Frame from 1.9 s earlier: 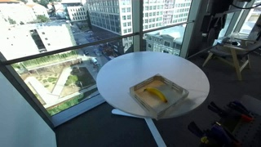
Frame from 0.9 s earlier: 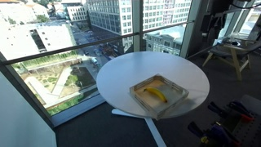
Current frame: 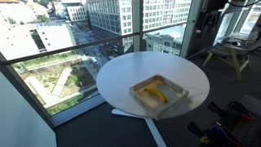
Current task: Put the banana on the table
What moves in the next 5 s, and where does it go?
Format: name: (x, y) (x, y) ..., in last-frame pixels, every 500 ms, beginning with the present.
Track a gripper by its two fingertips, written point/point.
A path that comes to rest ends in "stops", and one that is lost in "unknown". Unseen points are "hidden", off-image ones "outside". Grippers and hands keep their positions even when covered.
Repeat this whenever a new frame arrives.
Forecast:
gripper: (208, 36)/(198, 39) (199, 33)/(190, 36) (188, 34)/(180, 37) (181, 36)/(174, 39) (178, 40)/(170, 43) (176, 44)/(168, 47) (174, 48)/(167, 51) (174, 51)/(167, 55) (173, 55)/(166, 60) (173, 57)/(165, 63) (173, 57)/(165, 63)

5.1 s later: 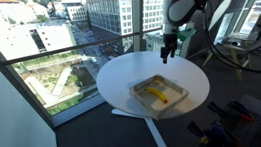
gripper: (172, 57)/(165, 63) (171, 57)/(164, 62) (168, 58)/(161, 63) (166, 61)/(157, 67) (163, 64)/(153, 68) (159, 66)/(149, 70) (158, 69)/(148, 73) (159, 71)/(149, 76) (158, 74)/(148, 79) (158, 76)/(148, 81) (160, 78)/(151, 83)

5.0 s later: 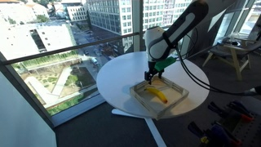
gripper: (160, 78)/(151, 83) (161, 78)/(152, 84) (161, 78)/(152, 84) (161, 79)/(152, 84) (160, 80)/(151, 86) (160, 83)/(151, 89) (162, 84)/(153, 90) (164, 85)/(155, 90) (164, 85)/(155, 91) (162, 86)/(153, 91) (162, 87)/(153, 92)

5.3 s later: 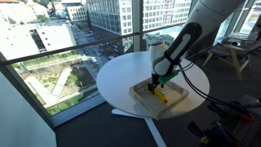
yellow banana: (157, 94) (157, 93) (157, 93) (157, 93) (157, 93) (157, 92) (156, 90) (156, 88) (157, 86) (158, 83) (160, 81)
gripper: (162, 87)/(153, 93) (162, 88)/(154, 93) (161, 89)/(155, 93) (160, 90)/(156, 93) (160, 90)/(156, 93) (160, 90)/(156, 92) (159, 88)/(155, 90) (158, 86)/(154, 88) (159, 84)/(156, 86) (161, 81)/(157, 83) (163, 79)/(159, 81)

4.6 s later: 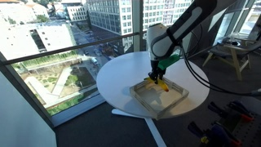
yellow banana: (158, 83) (161, 81) (163, 79) (166, 76) (169, 75) (173, 74) (176, 73) (178, 71) (180, 71) (182, 70) (183, 72)
gripper: (161, 80)/(157, 83) (164, 78)/(159, 81) (166, 77)/(162, 79) (169, 75)/(165, 77) (172, 73)/(168, 75) (177, 73)/(172, 75) (180, 72)/(176, 74) (183, 71)/(178, 72) (183, 70)/(179, 71) (186, 70)/(181, 71) (188, 71)/(183, 72)

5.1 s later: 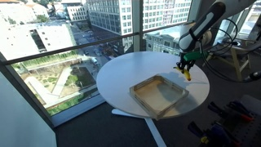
yellow banana: (184, 72) (184, 74) (185, 76) (193, 80) stops
gripper: (188, 72)/(183, 73) (188, 73)/(183, 74) (190, 72)/(182, 75) (191, 71)/(181, 74) (190, 72)/(179, 75) (186, 72)/(176, 76) (183, 71)/(173, 74) (180, 67)/(170, 70) (176, 65)/(166, 68) (173, 64)/(163, 67) (171, 63)/(161, 66)

